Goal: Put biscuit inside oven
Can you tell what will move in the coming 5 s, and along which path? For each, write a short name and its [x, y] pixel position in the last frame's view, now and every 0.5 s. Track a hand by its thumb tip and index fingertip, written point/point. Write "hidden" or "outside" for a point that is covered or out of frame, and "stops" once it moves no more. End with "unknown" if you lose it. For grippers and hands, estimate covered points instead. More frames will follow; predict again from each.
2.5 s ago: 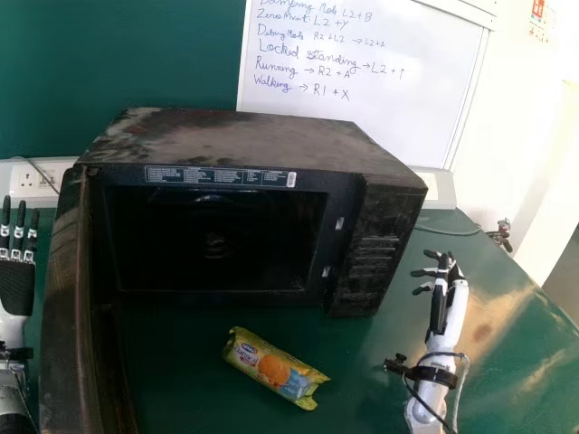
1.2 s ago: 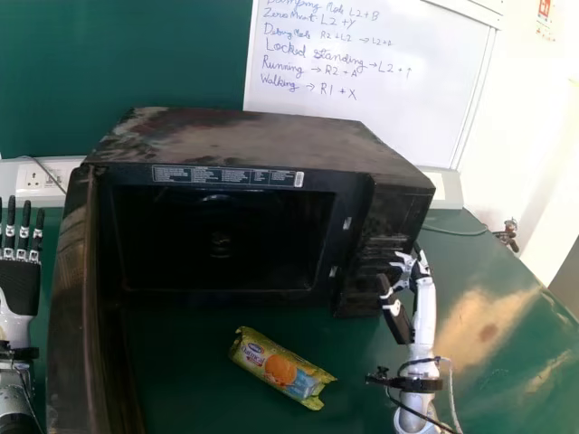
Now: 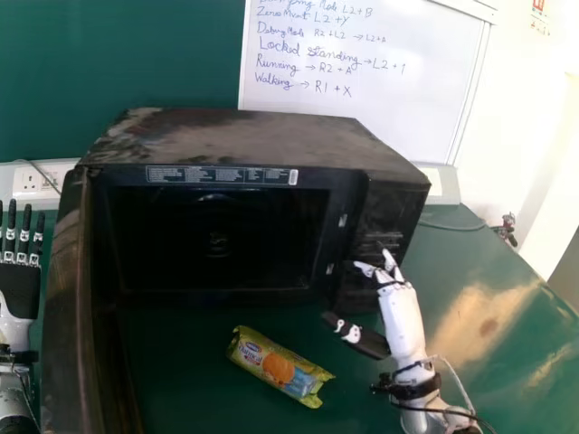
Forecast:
right robot hand: [324, 316]/[346, 262] [299, 336]/[316, 278] [282, 356]/[298, 305] [282, 361]/[301, 314] [281, 362]/[301, 310] [277, 367]/[297, 314] [271, 373]/[292, 321] [263, 386]/[283, 334] [257, 397]/[276, 343] stops

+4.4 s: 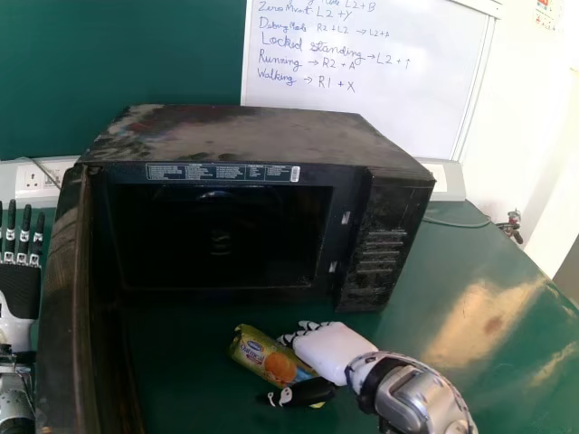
yellow-green biscuit packet: [277, 366] [277, 366] [276, 365] [276, 363] [275, 361] [276, 360] [279, 355] [275, 353] [270, 344] [262, 329] [256, 318]
right robot hand: [256, 398]/[276, 344] [257, 396]/[276, 342] [258, 392]/[275, 340] [260, 385]/[274, 337] [261, 380]/[274, 336] [262, 378]/[276, 337] [263, 372]/[278, 336] [257, 368]/[276, 334] [253, 361]/[272, 325] [246, 347]/[266, 309] [241, 335]/[263, 297]

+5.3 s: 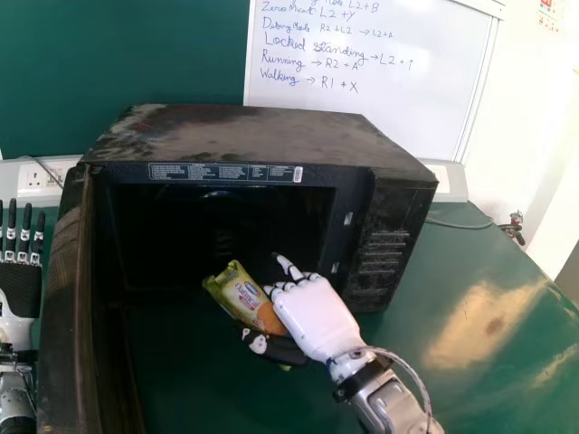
yellow-green biscuit packet: [255, 313] [249, 297] [249, 292] [250, 288] [248, 283] [245, 275] [244, 267] [244, 259] [245, 252] [246, 245] [246, 244]
right robot hand: [240, 329]/[262, 291] [231, 310]/[258, 275] [230, 305]/[256, 271] [230, 300]/[254, 267] [228, 294]/[252, 263] [225, 285]/[250, 255] [225, 277]/[249, 247] [225, 267]/[249, 240] [225, 259]/[250, 233] [227, 253]/[252, 227] [227, 252]/[252, 225]

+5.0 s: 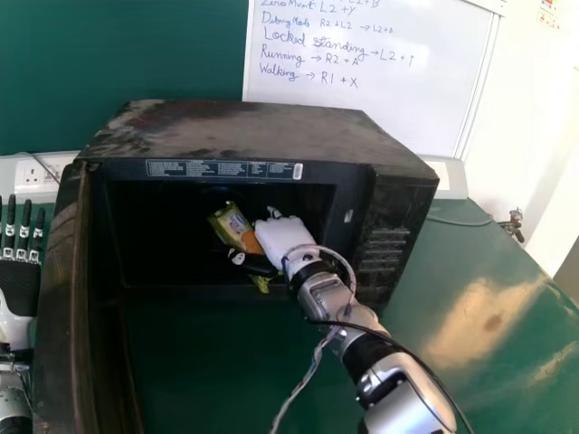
yellow-green biscuit packet: [246, 244] [242, 239] [231, 233] [212, 230] [209, 233] [214, 230] [215, 225] [192, 236] stops
right robot hand: [227, 252]/[252, 225] [223, 247]/[249, 222] [212, 243]/[237, 216] [192, 239]/[217, 212] [189, 242]/[214, 215] [194, 239]/[220, 212] [200, 227]/[229, 199] [200, 234]/[234, 205] [192, 233]/[226, 201] [193, 234]/[219, 202] [209, 248]/[227, 220]

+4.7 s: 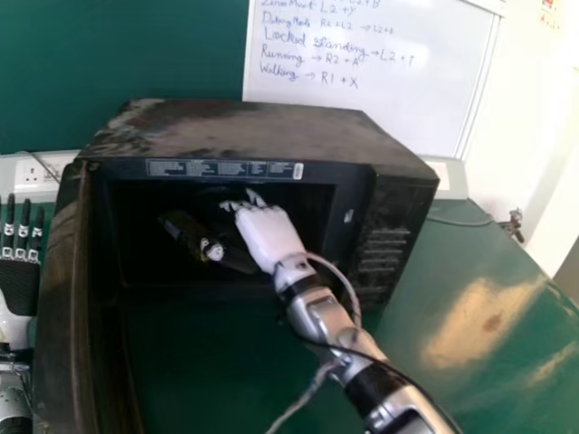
black microwave oven door: [83, 321] [83, 321] [83, 321] [83, 321] [83, 321] [83, 321] [83, 321] [83, 321] [100, 323] [129, 325] [158, 321]
left robot hand: [0, 278]/[0, 195] [0, 280]/[0, 197] [0, 280]/[0, 198] [0, 281]/[1, 198] [0, 281]/[2, 199] [0, 281]/[1, 199] [0, 281]/[1, 198] [0, 280]/[0, 198] [0, 284]/[5, 202] [0, 289]/[13, 208] [0, 296]/[20, 215]
right robot hand: [198, 237]/[218, 206] [216, 256]/[233, 229] [248, 268]/[259, 245] [300, 270]/[300, 248] [352, 273]/[341, 251] [385, 271]/[366, 252] [406, 265]/[381, 251] [427, 260]/[396, 250] [435, 258]/[402, 250] stops

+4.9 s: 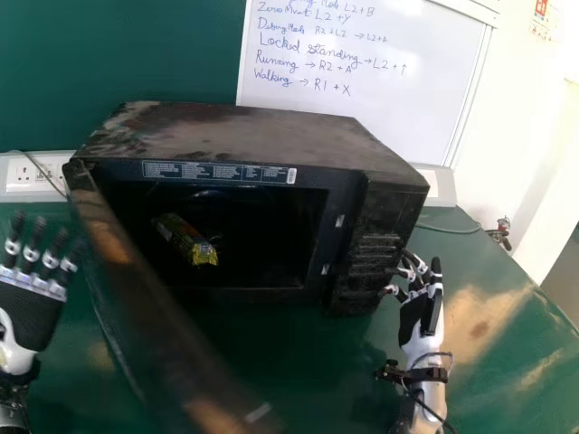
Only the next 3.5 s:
black microwave oven door: [152, 327] [184, 296] [216, 265] [220, 251] [219, 249] [219, 249] [218, 247] [215, 241]
left robot hand: [0, 294]/[19, 213] [0, 306]/[26, 223] [0, 319]/[32, 233] [1, 310]/[96, 271] [22, 321]/[143, 308] [77, 329]/[181, 274] [132, 288]/[196, 257] [152, 260]/[195, 248]

